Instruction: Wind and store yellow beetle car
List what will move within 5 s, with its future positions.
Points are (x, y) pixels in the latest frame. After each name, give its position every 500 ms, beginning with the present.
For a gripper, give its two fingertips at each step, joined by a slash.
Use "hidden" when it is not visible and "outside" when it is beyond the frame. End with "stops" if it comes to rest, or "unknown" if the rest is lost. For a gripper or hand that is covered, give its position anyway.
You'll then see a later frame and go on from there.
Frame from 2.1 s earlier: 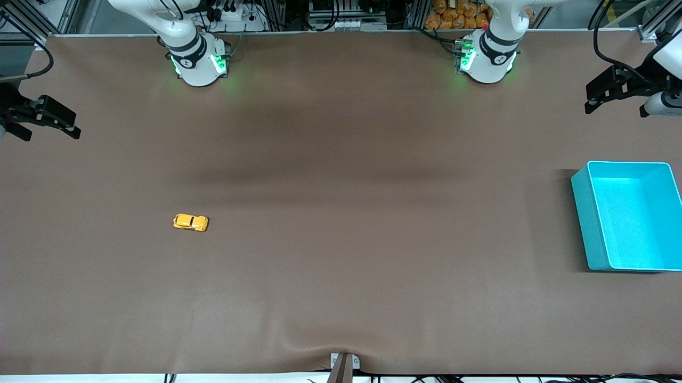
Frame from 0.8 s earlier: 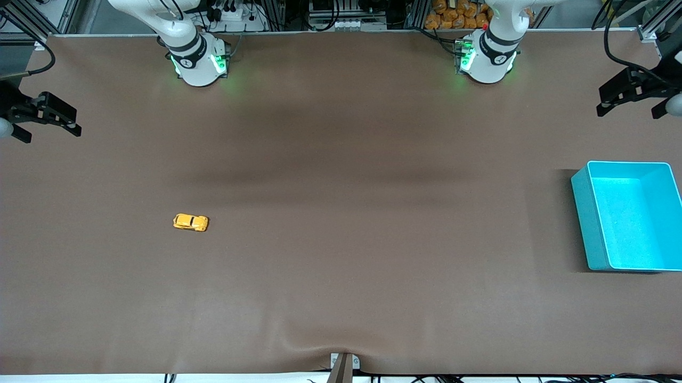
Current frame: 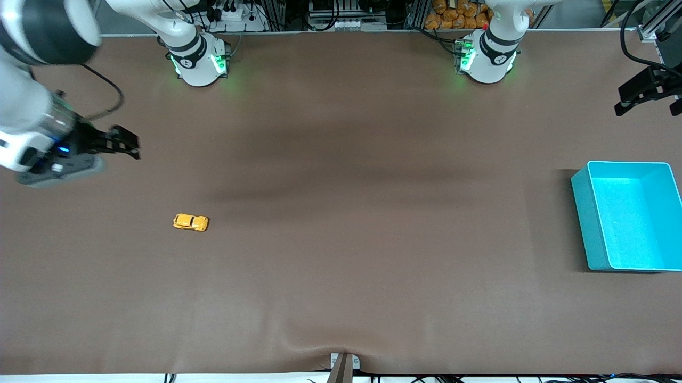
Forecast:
robot's left gripper: (619, 112)/(670, 111) (600, 110)/(651, 113) (598, 110)/(649, 113) (597, 112)/(648, 114) (597, 112)/(647, 114) (597, 112)/(647, 114) (596, 112)/(647, 114) (596, 112)/(647, 115) stops
robot's right gripper: (96, 167)/(136, 155) (154, 187)/(188, 173) (184, 188)/(212, 172) (178, 207)/(199, 183) (183, 213)/(196, 187) (183, 225)/(190, 198) (182, 228)/(188, 205) (184, 232)/(190, 211) (186, 230)/(190, 214) (187, 228)/(190, 216) (176, 228)/(179, 215)

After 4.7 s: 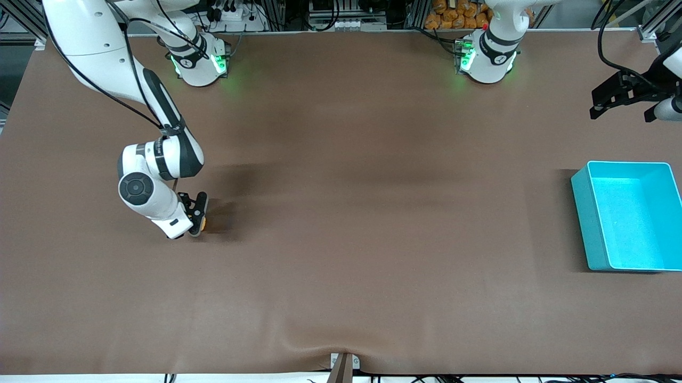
yellow beetle toy car: (189, 222) (171, 221) (154, 220) (156, 221) (178, 224) (330, 231) (478, 232) (553, 230) (561, 229) stops
robot's left gripper: (594, 115)/(644, 117) (593, 117)/(643, 120) (592, 120)/(641, 123) (591, 124)/(641, 127) (591, 126)/(640, 129) (590, 129)/(639, 132) (590, 132)/(638, 135) (588, 138)/(635, 141) (605, 186)/(643, 182) (624, 221)/(653, 212) (598, 237)/(626, 221)
robot's right gripper: (185, 228)/(188, 216) (171, 228)/(175, 215) (150, 227)/(153, 214) (136, 226)/(140, 213) (118, 235)/(126, 208) (82, 242)/(96, 210) (52, 233)/(82, 201) (28, 200)/(71, 176) (11, 174)/(58, 172) (14, 143)/(61, 144) (30, 133)/(75, 134)

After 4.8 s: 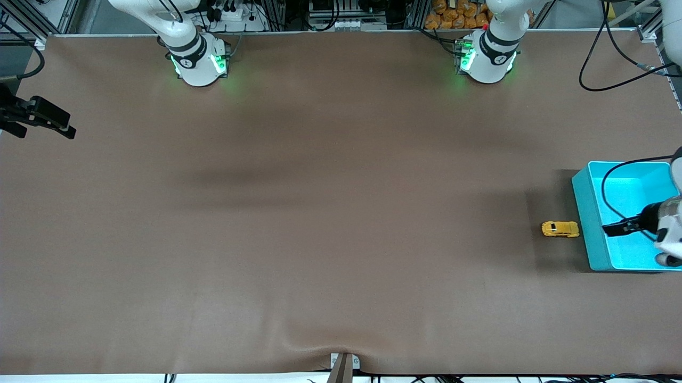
yellow beetle toy car: (561, 229) (561, 229) (561, 229) (561, 229) (561, 229) (561, 229) (561, 231) (570, 240) (603, 240) (639, 232) (647, 225)
robot's left gripper: (605, 230)/(637, 218) (590, 250)/(607, 225) (583, 258)/(588, 228) (568, 259)/(565, 229) (569, 248)/(564, 220) (564, 243)/(560, 216) (561, 237)/(559, 224) (570, 251)/(567, 236) (600, 247)/(603, 233) (635, 235)/(644, 224) (642, 224)/(656, 217)
robot's right gripper: (28, 134)/(73, 135) (33, 134)/(77, 134) (41, 133)/(87, 132) stops

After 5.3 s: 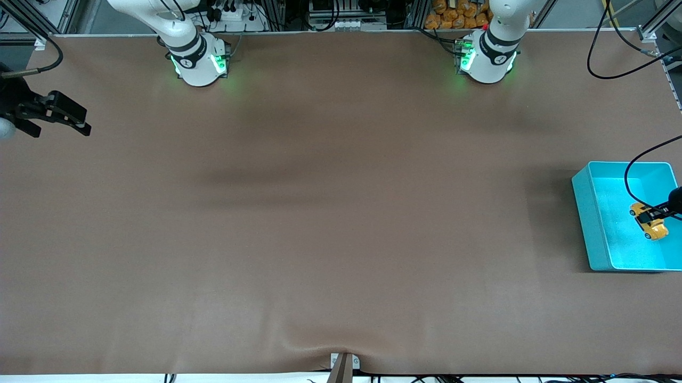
yellow beetle toy car: (649, 221) (640, 220) (635, 219) (630, 219) (625, 219) stops
robot's left gripper: (642, 221)/(656, 215) (634, 218)/(649, 216) (630, 216)/(645, 216) (617, 217)/(631, 217) (618, 220)/(647, 220) (659, 217)/outside (632, 196)/(674, 196) (583, 159)/(627, 158) (575, 127)/(621, 127) (600, 115)/(649, 119) (593, 118)/(640, 120)

